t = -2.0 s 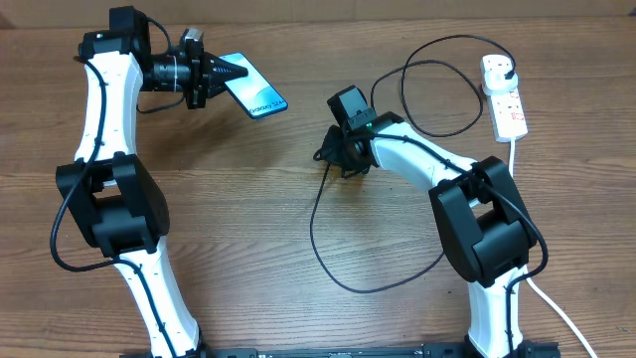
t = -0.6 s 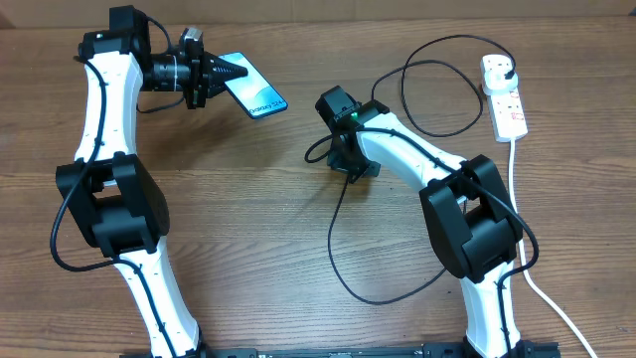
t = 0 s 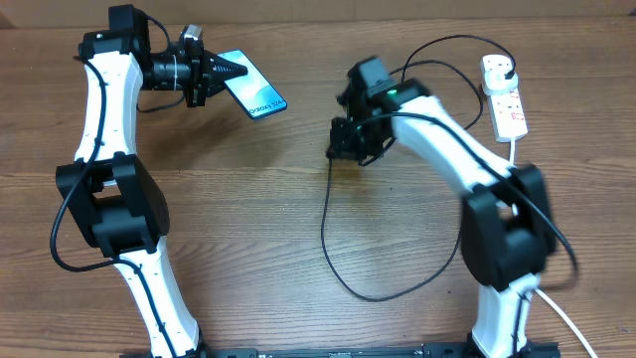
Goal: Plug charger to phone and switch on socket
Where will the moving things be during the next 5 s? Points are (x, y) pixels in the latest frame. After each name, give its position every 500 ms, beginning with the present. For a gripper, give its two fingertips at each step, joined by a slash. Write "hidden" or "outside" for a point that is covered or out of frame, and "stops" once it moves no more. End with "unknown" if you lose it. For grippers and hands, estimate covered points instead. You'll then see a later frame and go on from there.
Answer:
Galaxy smartphone with blue screen: (252, 85) (250, 84) (253, 84) (254, 90) (258, 91) (263, 91) (266, 91) stops
black charger cable plug: (331, 155) (303, 155) (286, 158) (289, 145) stops
robot's left gripper: (245, 74)/(245, 74) (246, 70)/(246, 70) (251, 68)/(251, 68) (253, 76)/(253, 76) (260, 78)/(260, 78) (261, 75)/(261, 75) (268, 75)/(268, 75) stops
robot's right gripper: (330, 154)/(330, 154) (303, 159)/(303, 159) (286, 163)/(286, 163) (290, 147)/(290, 147) stops

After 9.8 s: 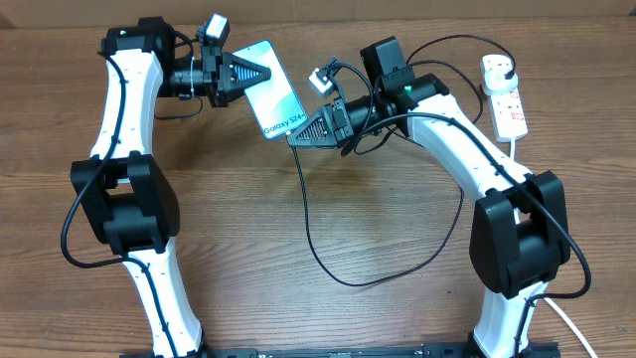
Galaxy smartphone with blue screen: (270, 89) (271, 91) (271, 92) (273, 95) (270, 96) (269, 96) (269, 96) (263, 94) (261, 93) (261, 94) (260, 112)
black charger cable plug: (291, 140) (293, 141) (295, 142) (298, 144) (293, 145) (291, 145) (290, 145) (288, 142) (287, 141) (287, 142) (278, 160)
robot's left gripper: (270, 75)/(270, 75) (268, 75)/(268, 75) (268, 79)/(268, 78) (280, 85)/(280, 85) (270, 86)/(270, 86) (270, 86)/(270, 86) (270, 87)/(270, 87) (265, 85)/(265, 85) (265, 87)/(265, 87) (267, 91)/(267, 91) (272, 101)/(272, 101)
robot's right gripper: (292, 141)/(292, 141) (291, 139)/(291, 139) (290, 138)/(290, 138) (288, 134)/(292, 136) (315, 123)/(320, 128) (290, 165)/(294, 165) (290, 165)/(291, 165) (287, 158)/(287, 158) (286, 156)/(286, 156) (284, 154)/(286, 154) (290, 146)/(297, 148)

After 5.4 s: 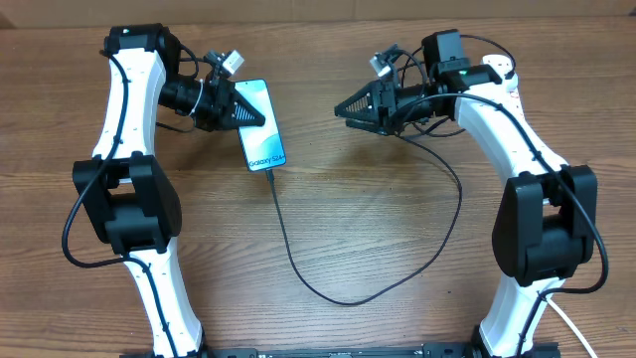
Galaxy smartphone with blue screen: (259, 125) (262, 148) (271, 150) stops
black charger cable plug: (270, 175) (269, 192) (276, 193) stops
robot's left gripper: (261, 122)/(261, 122) (267, 145)/(267, 145) (274, 147)/(274, 147) (276, 148)/(278, 147) (271, 151)/(282, 147) (270, 151)/(286, 144) (259, 153)/(279, 146) (241, 154)/(266, 147) (200, 105)/(232, 99) (153, 56)/(211, 45) (155, 57)/(213, 47)
robot's right gripper: (339, 114)/(347, 121) (337, 132)/(355, 138) (338, 134)/(356, 139) (339, 135)/(357, 140) (339, 136)/(358, 141) (339, 136)/(358, 141) (339, 136)/(358, 141) (339, 137)/(359, 142) (362, 125)/(381, 131) (508, 56)/(543, 84) (557, 48)/(594, 80)

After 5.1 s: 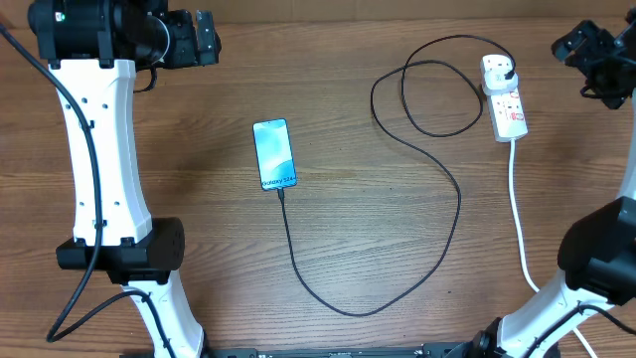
robot's right gripper: (557, 49)/(595, 81) (536, 77)/(570, 107) (523, 91)/(556, 119) (521, 93)/(553, 120) (520, 94)/(552, 121) (517, 93)/(549, 120) (516, 94)/(548, 120) (516, 95)/(547, 121) (514, 96)/(545, 124) (510, 100)/(541, 128) (508, 101)/(539, 129)

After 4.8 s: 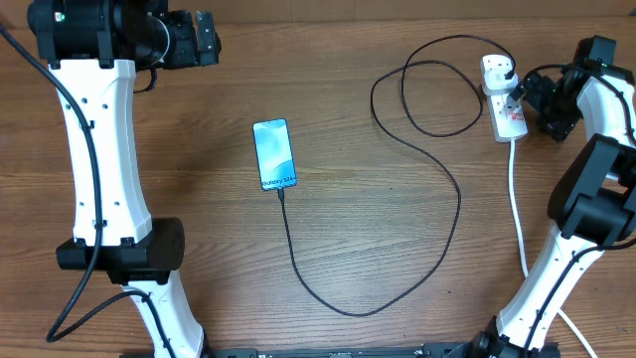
robot's right gripper: (509, 101)/(540, 129) (508, 102)/(539, 129) (506, 104)/(537, 132) (548, 89)/(579, 123) (577, 43)/(626, 76) (568, 86)/(626, 105) (566, 175)/outside (509, 154)/(586, 125) (458, 179)/(515, 163) (453, 197)/(503, 192) (448, 202)/(496, 198)

